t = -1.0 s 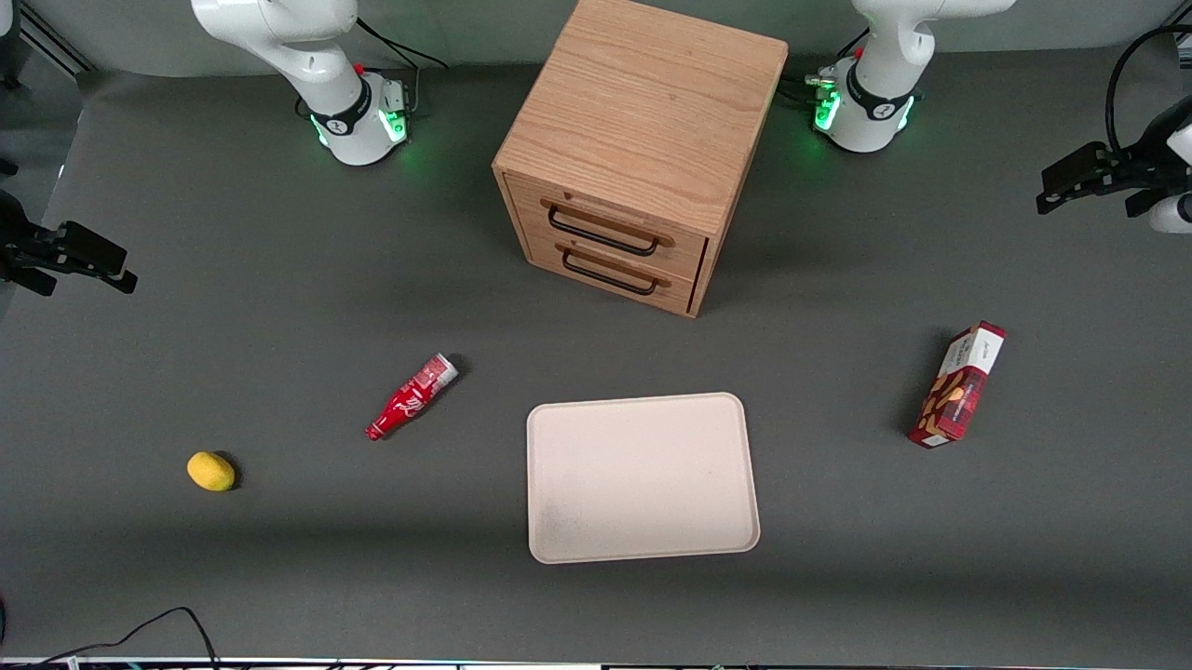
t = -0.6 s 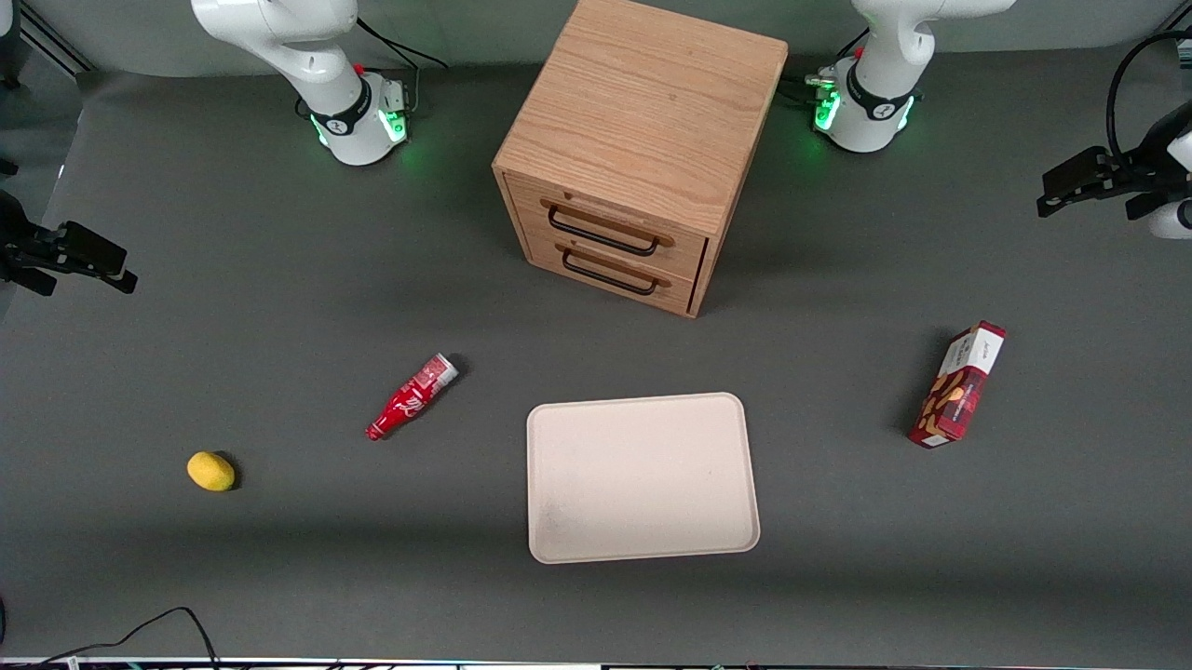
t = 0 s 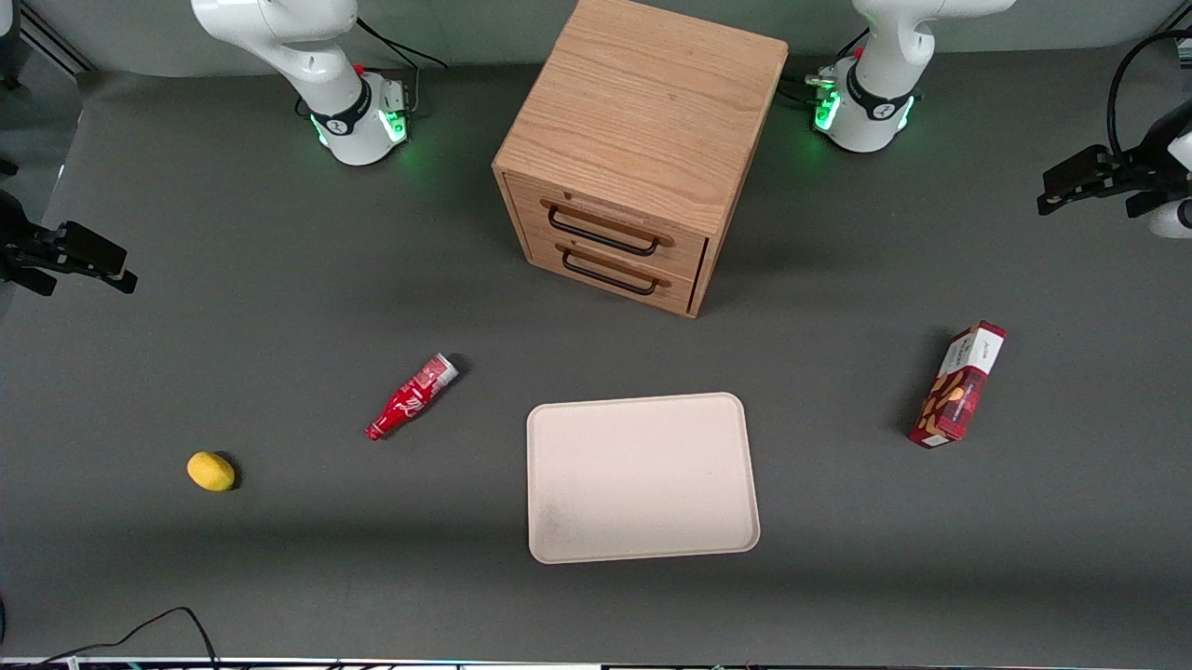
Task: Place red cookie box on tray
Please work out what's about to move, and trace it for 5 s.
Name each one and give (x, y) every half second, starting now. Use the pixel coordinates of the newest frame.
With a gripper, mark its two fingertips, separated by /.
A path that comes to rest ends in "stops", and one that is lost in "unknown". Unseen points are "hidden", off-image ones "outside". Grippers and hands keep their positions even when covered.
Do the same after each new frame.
red cookie box: (957, 385) (957, 385) (957, 385) (957, 385) (957, 385) (960, 386) (965, 387) (1033, 346) (942, 307) (796, 401) (749, 449)
gripper: (1042, 208)/(1125, 210) (1082, 203)/(1171, 208) (1063, 275)/(1136, 301) (987, 349)/(1044, 375) (947, 369)/(997, 392) (945, 376)/(966, 385) (960, 382)/(971, 387) (1030, 342)/(1043, 347) (927, 306)/(942, 308) (779, 400)/(792, 399) (741, 450)/(752, 449)

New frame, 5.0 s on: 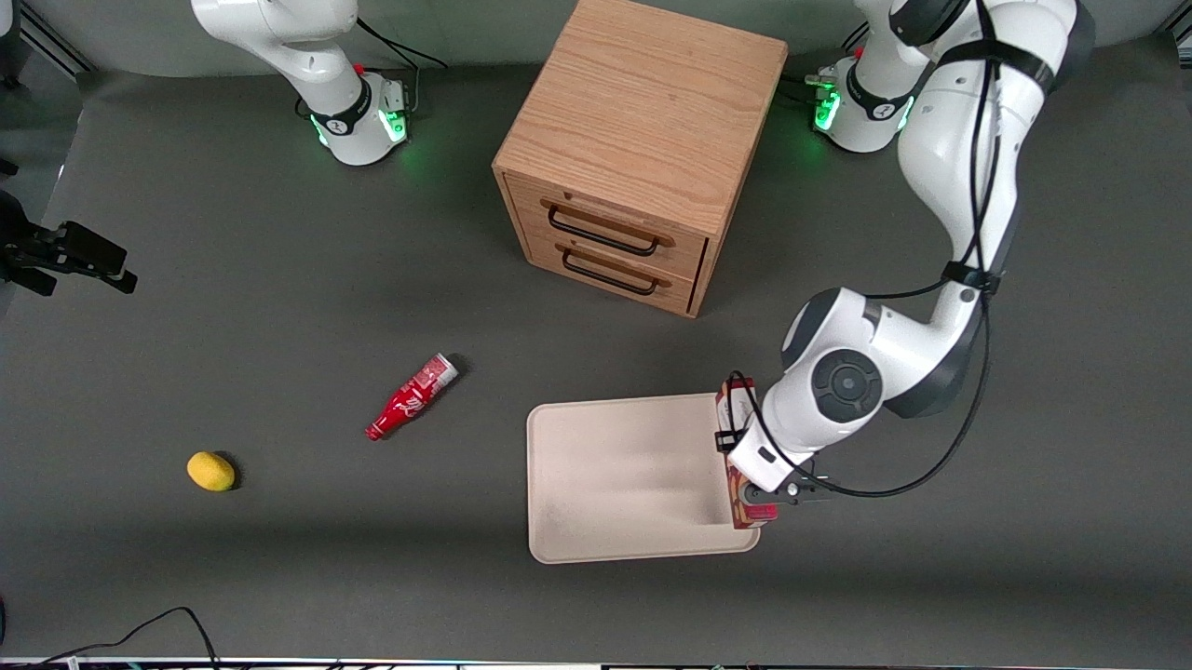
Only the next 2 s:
gripper: (739, 452)/(750, 451) (726, 458)/(737, 457) (712, 458)/(754, 455) (746, 437)/(807, 431) (898, 340)/(978, 330)

